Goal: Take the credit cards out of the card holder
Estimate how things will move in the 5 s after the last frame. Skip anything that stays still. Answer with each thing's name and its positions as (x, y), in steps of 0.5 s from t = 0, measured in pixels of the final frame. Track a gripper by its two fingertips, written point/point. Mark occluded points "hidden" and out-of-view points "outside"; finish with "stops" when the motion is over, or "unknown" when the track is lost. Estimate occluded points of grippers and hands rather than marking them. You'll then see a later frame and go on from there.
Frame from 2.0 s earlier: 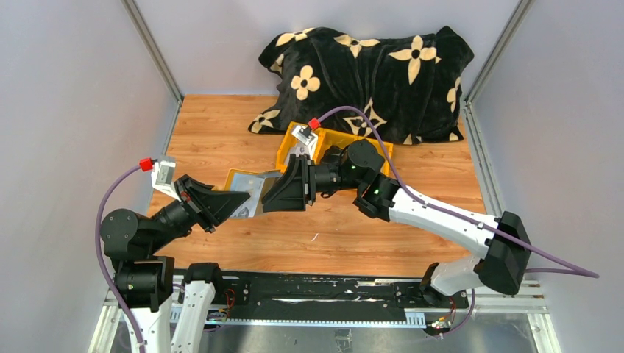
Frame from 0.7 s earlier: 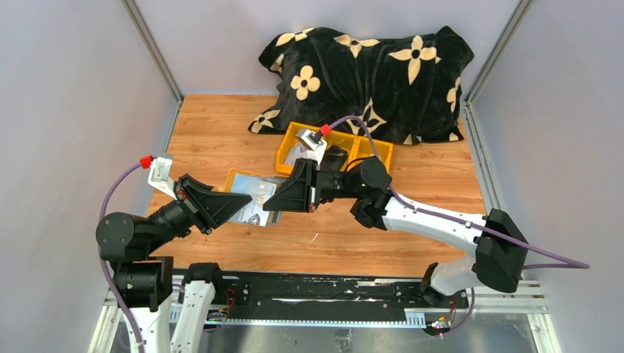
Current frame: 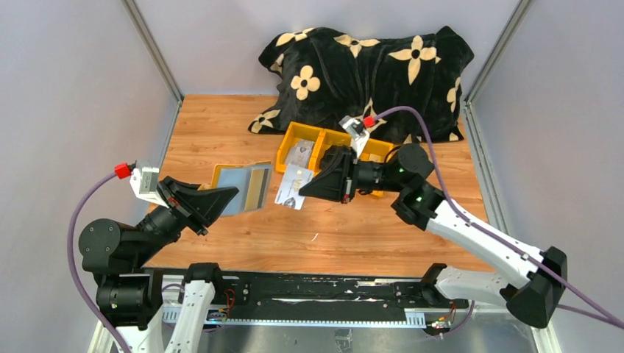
yellow card holder: (242, 188) (245, 194) (253, 201) (253, 204) (253, 207) (259, 209) (261, 214) stops
silver credit card: (293, 186) (301, 143) (298, 145) (299, 153) (300, 152) (300, 152) (300, 152) (300, 152) hidden hidden (300, 152)
gold credit card with black stripe: (255, 189) (256, 196) (265, 205) (265, 207) (262, 210) (266, 214) (269, 221) (273, 227) stops
robot's left gripper: (236, 186)/(236, 186) (239, 193)/(239, 193) (246, 201)/(246, 201) (247, 203)/(247, 203) (245, 205)/(245, 206) (252, 208)/(252, 208) (255, 217)/(255, 217) (255, 221)/(256, 222) (252, 212)/(257, 228) (254, 213)/(254, 213) (256, 222)/(256, 222)
robot's right gripper: (298, 190)/(298, 190) (303, 146)/(303, 146) (298, 140)/(298, 140) (298, 140)/(303, 140) (298, 125)/(313, 123) (284, 203)/(277, 174) (262, 222)/(257, 206) (251, 212)/(251, 212) (262, 189)/(262, 189) (268, 199)/(264, 190) (272, 217)/(266, 194)

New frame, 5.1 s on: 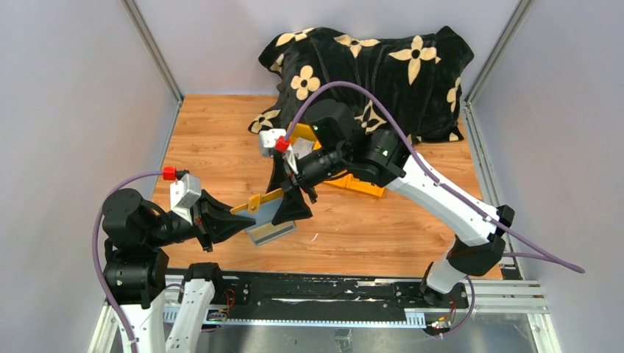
yellow card holder: (264, 216) (257, 209) (258, 199) (254, 191) (253, 188) (250, 192) (255, 186) (259, 179) (263, 173) (260, 168) (257, 169)
gold credit card with black stripe: (272, 230) (264, 221) (257, 215) (250, 207) (246, 203) (245, 201) (248, 194) (252, 187) (254, 180) (249, 173) (245, 174)
robot's left gripper: (256, 220)/(256, 220) (250, 203)/(258, 230) (250, 206)/(258, 232) (251, 206)/(257, 225) (251, 205)/(253, 209) (248, 205)/(250, 209) (246, 202)/(252, 216) (248, 189)/(255, 206) (244, 187)/(248, 196) (245, 185)/(248, 193) (247, 178)/(248, 181)
robot's right gripper: (272, 223)/(265, 199) (258, 208)/(258, 208) (264, 197)/(264, 197) (264, 186)/(264, 186) (263, 188)/(262, 184) (265, 190)/(266, 180) (264, 191)/(264, 191) (267, 182)/(267, 182) (275, 174)/(275, 174) (275, 174)/(275, 174) (272, 178)/(272, 178)

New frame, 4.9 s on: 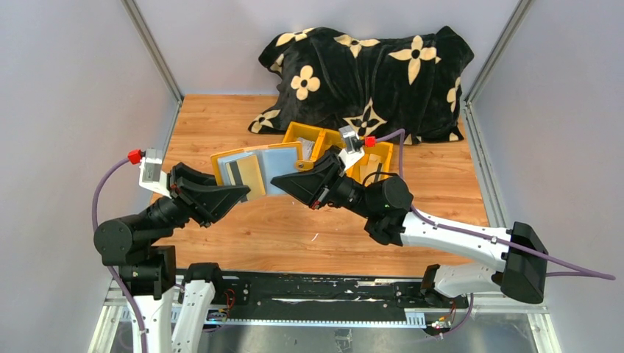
yellow card holder: (257, 171) (256, 164) (256, 170) (257, 182) (257, 183) (257, 185) stops
gold credit card with black stripe: (246, 176) (245, 169) (248, 173) (252, 183) (253, 185) (253, 187) (255, 190) (257, 192) (261, 194) (266, 196) (270, 197)
robot's left gripper: (246, 179)/(249, 185) (247, 176)/(248, 179) (241, 172)/(244, 174) (247, 187)/(250, 189) (251, 190)/(253, 193) (251, 192)/(253, 195) (256, 196)/(258, 202) stops
robot's right gripper: (272, 178)/(272, 178) (272, 183)/(271, 175) (305, 150)/(308, 140) (265, 187)/(266, 181) (262, 198)/(264, 192) (259, 195)/(259, 194) (260, 196)/(260, 196) (266, 200)/(266, 200) (270, 203)/(267, 198) (262, 198)/(262, 197) (272, 199)/(272, 199)

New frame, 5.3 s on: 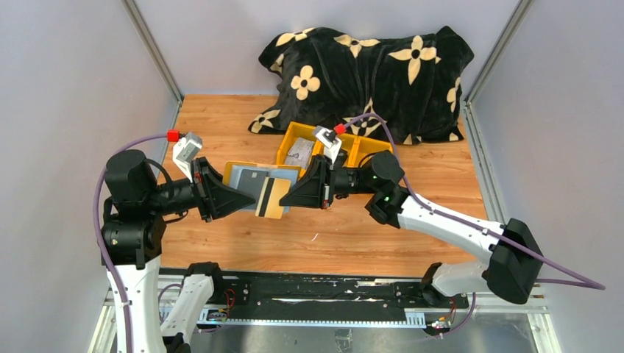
gold credit card with black stripe: (273, 198) (302, 189) (331, 181) (360, 172) (372, 170) (370, 171) (370, 172) (370, 172) hidden hidden hidden
robot's left gripper: (254, 196)/(256, 199) (251, 189)/(253, 192) (250, 188)/(252, 191) (251, 188)/(253, 191) (251, 188)/(253, 192) (251, 189)/(253, 193) (254, 196)/(255, 200) (255, 200)/(256, 204) (253, 197)/(255, 201) (250, 193)/(257, 208) (252, 196)/(257, 211)
robot's right gripper: (280, 200)/(280, 200) (342, 166)/(342, 166) (374, 165)/(374, 165) (374, 162)/(374, 162) (372, 165)/(376, 166) (342, 144)/(359, 144) (287, 172)/(290, 155) (279, 192)/(281, 172) (269, 190)/(269, 190) stops

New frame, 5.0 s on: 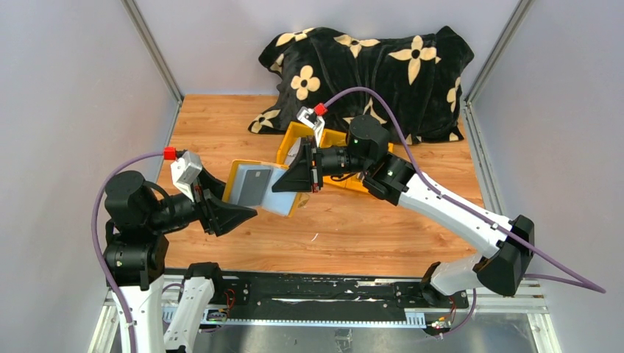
robot's left gripper: (252, 196)/(257, 211) (252, 198)/(257, 212) (251, 196)/(256, 209) (241, 187)/(251, 199) (239, 184)/(247, 193) (254, 197)/(256, 204) (253, 198)/(254, 199) (249, 196)/(250, 197) (253, 203)/(253, 204) (253, 200)/(256, 210) (258, 201)/(258, 203)
robot's right gripper: (272, 187)/(272, 187) (274, 187)/(274, 187) (275, 188)/(275, 188) (275, 190)/(275, 190) (276, 195)/(276, 195) (278, 198)/(278, 198) (287, 199)/(287, 188) (310, 177)/(313, 157) (287, 199)/(284, 177) (278, 200)/(278, 200) (283, 206)/(282, 202)

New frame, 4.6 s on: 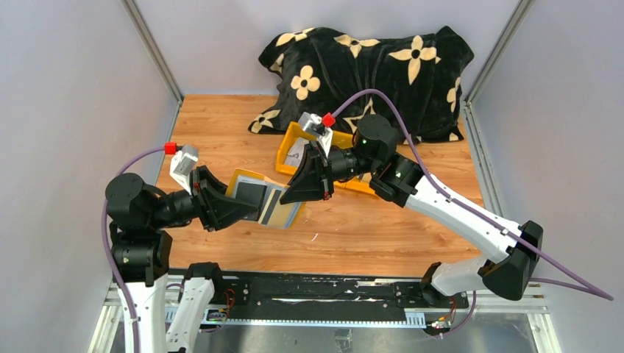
yellow card holder: (265, 199) (263, 195) (259, 187) (256, 183) (254, 179) (255, 179) (255, 178) (254, 178) (252, 178) (253, 180) (256, 181)
robot's left gripper: (256, 199)/(258, 207) (257, 199)/(258, 202) (249, 184)/(251, 186) (248, 180)/(250, 182) (248, 173)/(249, 175) (248, 173)/(251, 177) (249, 175)/(251, 178) (249, 175)/(250, 178) (249, 175)/(251, 180) (253, 179)/(253, 182) (254, 180)/(254, 182)
robot's right gripper: (279, 201)/(279, 200) (288, 204)/(286, 191) (278, 182)/(278, 170) (257, 200)/(258, 191) (247, 199)/(250, 192) (247, 191)/(249, 188) (251, 190)/(255, 184) (251, 188)/(254, 183) (252, 187)/(252, 187) (255, 191)/(255, 191) (260, 193)/(260, 193)

